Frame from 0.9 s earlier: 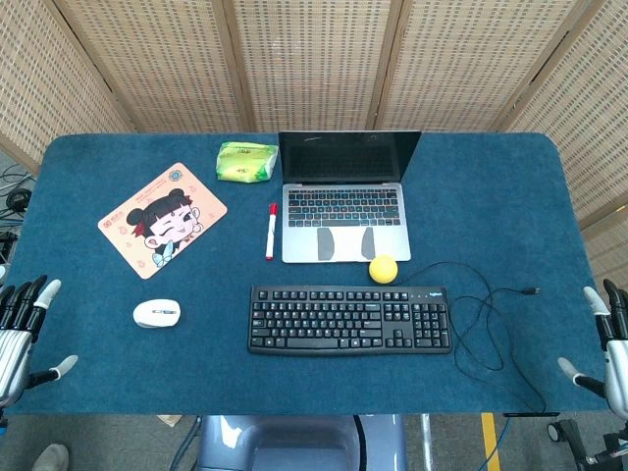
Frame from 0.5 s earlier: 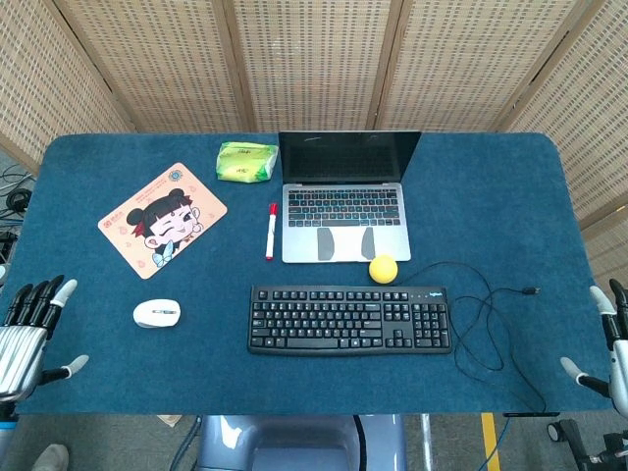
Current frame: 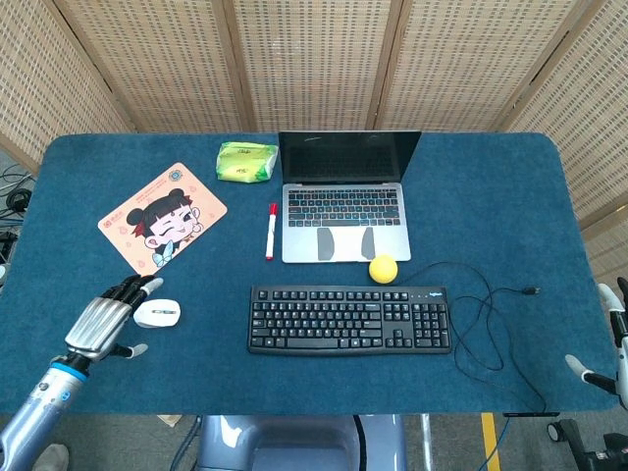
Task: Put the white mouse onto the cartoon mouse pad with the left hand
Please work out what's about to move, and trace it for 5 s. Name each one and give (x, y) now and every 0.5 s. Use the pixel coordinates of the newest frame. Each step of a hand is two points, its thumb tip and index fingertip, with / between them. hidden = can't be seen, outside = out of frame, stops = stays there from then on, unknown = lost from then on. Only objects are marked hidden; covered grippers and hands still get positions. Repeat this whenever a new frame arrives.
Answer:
white computer mouse: (157, 313) (157, 313) (157, 313) (150, 310) (134, 267) (127, 235) (146, 226) (155, 223) (159, 220) stops
left robot hand: (146, 346)/(161, 281) (165, 340)/(181, 287) (167, 330)/(177, 296) (163, 325)/(165, 294) (149, 278)/(144, 249) (144, 237)/(131, 215) (164, 230)/(147, 206) (174, 228)/(149, 196) (178, 222)/(147, 183) (174, 214)/(147, 162) (143, 257)/(125, 185)
right robot hand: (567, 357)/(601, 286) (570, 355)/(605, 284) (570, 353)/(606, 283) (569, 353)/(604, 283) (566, 353)/(600, 283) (565, 348)/(595, 279) (565, 341)/(595, 274) stops

